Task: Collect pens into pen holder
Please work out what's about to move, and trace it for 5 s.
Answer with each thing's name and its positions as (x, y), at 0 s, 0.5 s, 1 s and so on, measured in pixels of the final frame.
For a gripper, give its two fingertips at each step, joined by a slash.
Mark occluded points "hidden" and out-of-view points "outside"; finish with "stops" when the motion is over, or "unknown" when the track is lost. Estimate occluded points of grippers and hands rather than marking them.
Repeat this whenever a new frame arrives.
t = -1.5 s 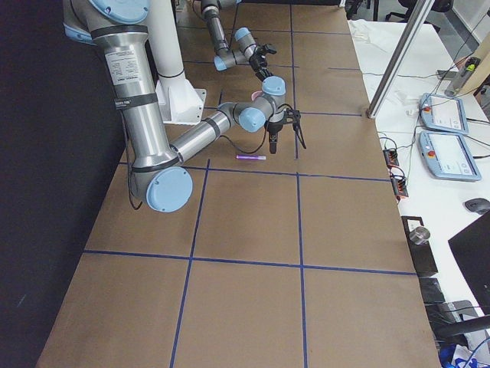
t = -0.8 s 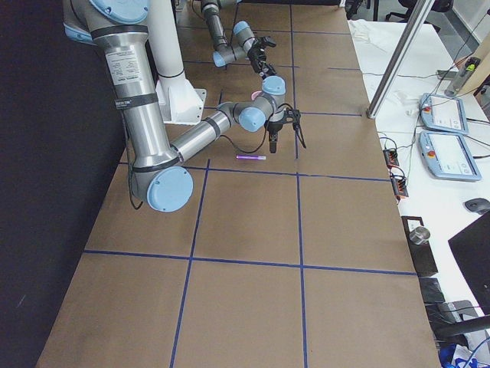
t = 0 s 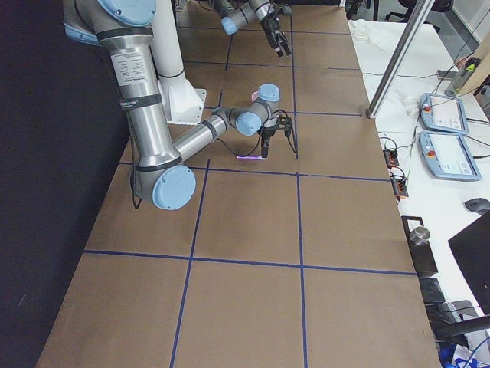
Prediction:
purple pen: (251, 157) (251, 157) (251, 157) (251, 157) (251, 157) (251, 157) (251, 157) (251, 155) (255, 144) (264, 115) (274, 86)
robot's left gripper: (288, 59)/(281, 61) (294, 41)/(289, 44) (294, 39)/(290, 42) (294, 39)/(290, 42) (294, 39)/(290, 42) (294, 39)/(290, 42) (294, 40)/(289, 42) (294, 40)/(289, 43) (293, 40)/(290, 44) (293, 36)/(289, 43) (298, 19)/(292, 28)
robot's right gripper: (266, 142)/(265, 157) (262, 147)/(260, 161) (260, 149)/(259, 163) (261, 150)/(261, 165) (263, 152)/(263, 162) (263, 154)/(263, 161) (263, 155)/(263, 161) (263, 154)/(263, 157) (270, 137)/(270, 140) (287, 102)/(287, 106) (293, 76)/(294, 79)

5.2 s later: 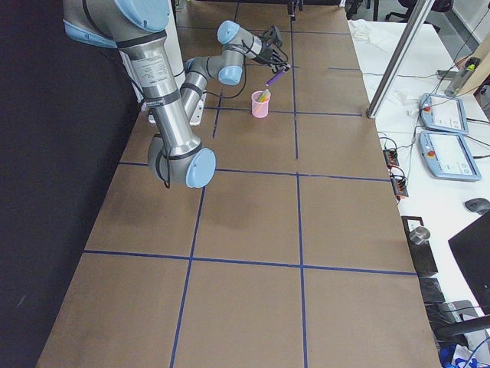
purple pen: (278, 75) (274, 80) (270, 84) (266, 89) (264, 92) hidden hidden hidden (258, 100) stops
robot's left gripper: (300, 15)/(293, 24) (301, 13)/(294, 22) (300, 13)/(293, 23) (298, 14)/(292, 23) (298, 14)/(292, 23) (298, 14)/(291, 23) (300, 9)/(293, 18) (297, 0)/(293, 8) outside outside outside/(277, 0)
robot's right gripper: (290, 70)/(291, 73) (279, 67)/(280, 70) (274, 76)/(275, 79) (275, 79)/(277, 82) (273, 82)/(274, 85) (268, 77)/(272, 84) (267, 76)/(275, 89) (283, 117)/(289, 132) (291, 179)/(297, 199) (283, 221)/(287, 245) (276, 242)/(275, 270)

